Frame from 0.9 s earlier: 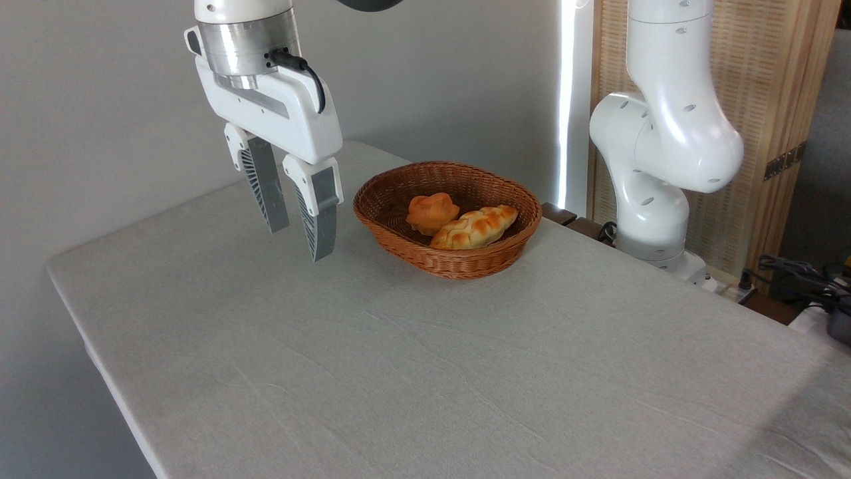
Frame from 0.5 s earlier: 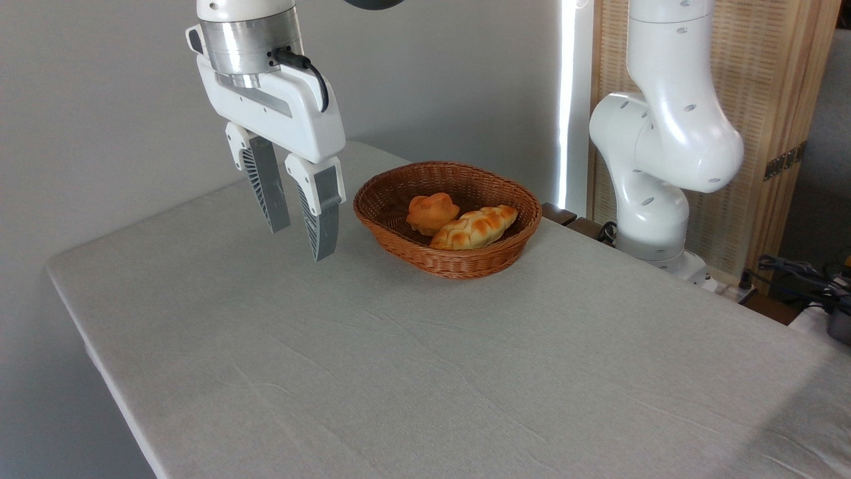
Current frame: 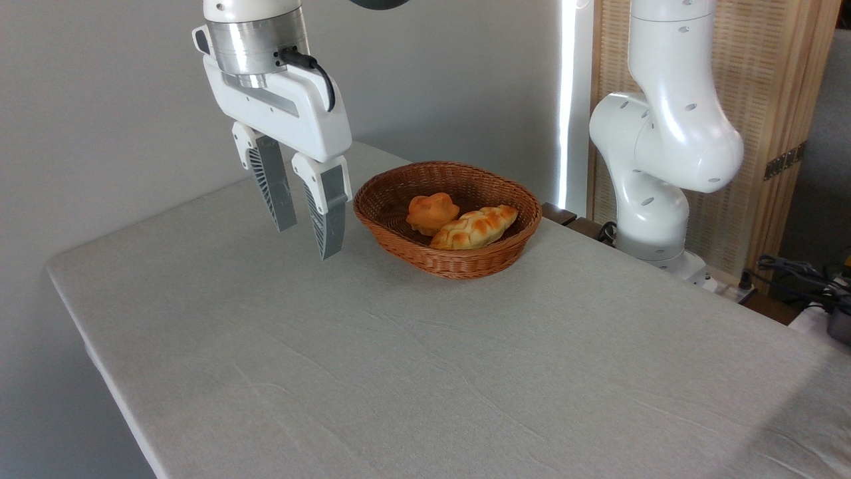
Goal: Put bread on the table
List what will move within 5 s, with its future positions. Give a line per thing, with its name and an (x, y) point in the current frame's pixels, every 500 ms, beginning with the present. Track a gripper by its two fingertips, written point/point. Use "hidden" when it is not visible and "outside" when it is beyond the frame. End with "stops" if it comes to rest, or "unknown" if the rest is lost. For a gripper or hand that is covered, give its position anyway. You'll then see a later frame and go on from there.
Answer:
round orange bread roll: (432, 214) (432, 214) (432, 214) (431, 213) (426, 214) (422, 214) (418, 213) (418, 212) (399, 186) (329, 194) (286, 240)
robot gripper: (332, 255)/(287, 228) (365, 220)/(327, 193) (408, 198)/(378, 175) (437, 210)/(411, 190) (439, 219)/(415, 197) (437, 220)/(413, 200) (428, 227)/(406, 207) (424, 224)/(411, 211) (404, 195)/(394, 187) (335, 202)/(323, 193) (286, 239)/(272, 227)

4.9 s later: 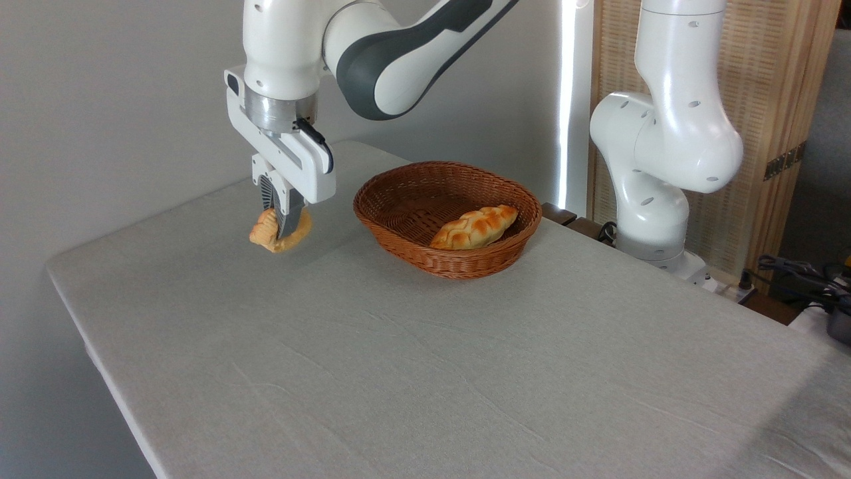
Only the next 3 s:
round orange bread roll: (281, 229) (308, 285) stops
robot gripper: (285, 238)/(274, 229) (291, 243)/(265, 221) (312, 228)/(280, 205) (332, 213)/(295, 189) (336, 216)/(297, 191) (336, 222)/(297, 197) (336, 229)/(296, 204)

